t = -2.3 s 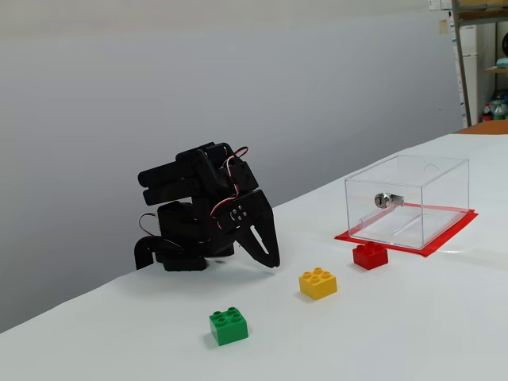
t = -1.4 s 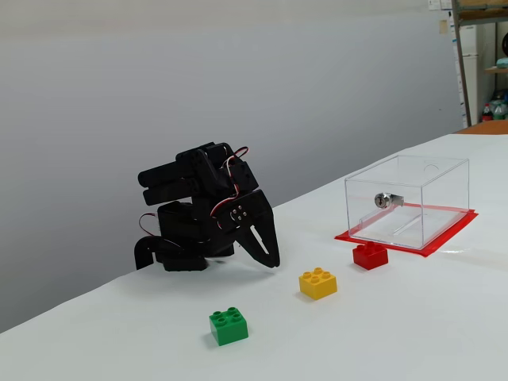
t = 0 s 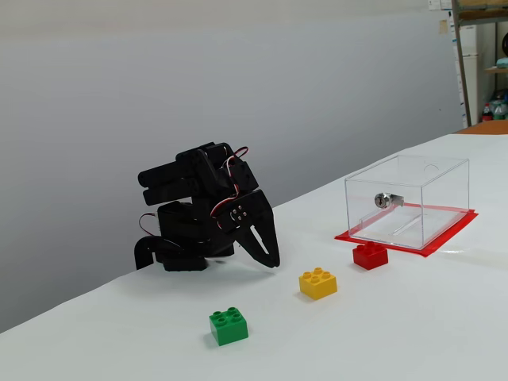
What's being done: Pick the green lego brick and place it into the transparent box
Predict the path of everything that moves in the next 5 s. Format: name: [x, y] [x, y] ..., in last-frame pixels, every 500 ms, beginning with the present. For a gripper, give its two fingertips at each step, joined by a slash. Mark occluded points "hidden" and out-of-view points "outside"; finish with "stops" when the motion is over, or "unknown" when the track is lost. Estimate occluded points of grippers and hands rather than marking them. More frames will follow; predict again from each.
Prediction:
green lego brick: [229, 326] [229, 326] [229, 326] [229, 326] [229, 326] [229, 326] [229, 326] [229, 326] [233, 325] [237, 323] [244, 306]
gripper: [276, 265]/[276, 265] [280, 255]/[280, 255] [274, 246]/[274, 246] [253, 249]/[253, 249] [237, 273]/[237, 273] [243, 289]/[218, 294] [246, 301]/[201, 312] [249, 315]/[204, 326] [249, 324]/[205, 335] [249, 325]/[226, 331] [250, 318]/[227, 324]

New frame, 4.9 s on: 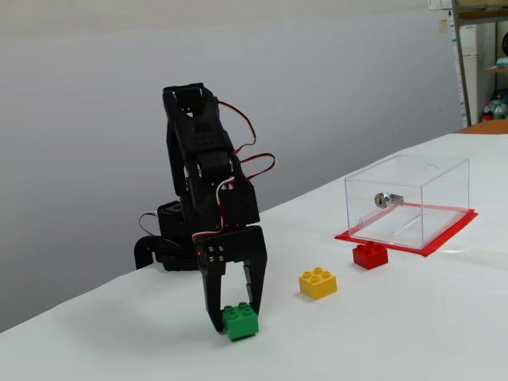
green lego brick: [240, 321] [259, 247] [276, 179] [298, 143] [337, 124] [355, 122] [381, 128] [399, 131] [402, 146] [403, 192] [404, 216]
gripper: [249, 324]/[227, 330] [262, 267]/[238, 273] [286, 203]/[264, 209] [316, 159]/[302, 164] [345, 141]/[342, 145] [349, 132]/[354, 135] [369, 143]/[377, 146] [382, 141]/[391, 143] [382, 141]/[391, 144] [381, 140]/[401, 146] [382, 141]/[390, 143]

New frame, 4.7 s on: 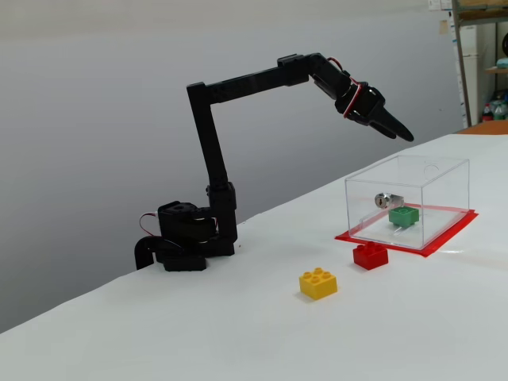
gripper: [381, 140]/[401, 146] [380, 139]/[380, 139] [366, 131]/[366, 131] [322, 149]/[322, 149] [295, 174]/[295, 174] [300, 206]/[300, 206] [302, 250]/[302, 251] [290, 264]/[290, 264] [273, 266]/[273, 267] stops

